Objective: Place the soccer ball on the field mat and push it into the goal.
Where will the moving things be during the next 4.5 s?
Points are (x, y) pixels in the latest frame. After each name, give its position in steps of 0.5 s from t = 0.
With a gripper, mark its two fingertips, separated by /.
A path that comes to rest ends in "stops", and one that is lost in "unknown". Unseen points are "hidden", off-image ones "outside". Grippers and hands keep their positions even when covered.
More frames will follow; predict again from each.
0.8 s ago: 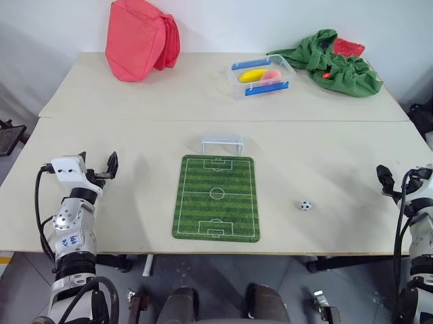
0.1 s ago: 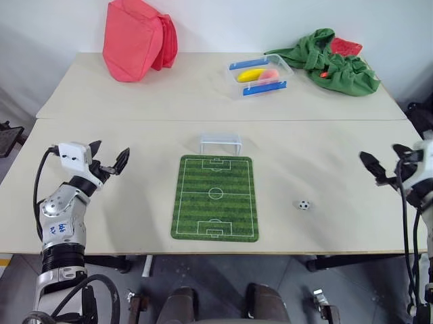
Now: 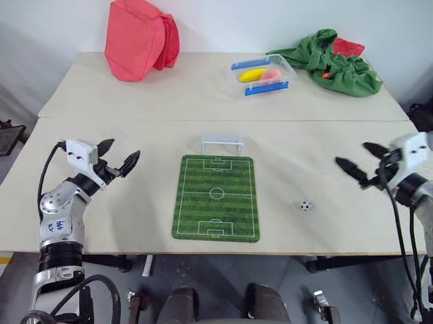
small black and white soccer ball: (305, 206) (305, 206) (302, 201) (283, 182) (245, 203) (207, 223) (208, 221) (208, 221) (208, 221) (202, 175)
left gripper: (114, 139)/(140, 151) (129, 154)/(149, 171) (138, 165)/(154, 187) (139, 174)/(152, 200) (140, 184)/(151, 212) (141, 194)/(151, 224) (141, 188)/(151, 218) (141, 186)/(152, 215) (143, 189)/(153, 218) (141, 176)/(151, 205)
right gripper: (336, 159)/(363, 144) (310, 195)/(326, 175) (293, 210)/(300, 191) (275, 188)/(278, 177) (239, 209)/(240, 198) (204, 231)/(201, 220) (205, 232)/(201, 216) (202, 231)/(201, 221) (199, 237)/(199, 233) (210, 173)/(210, 169)

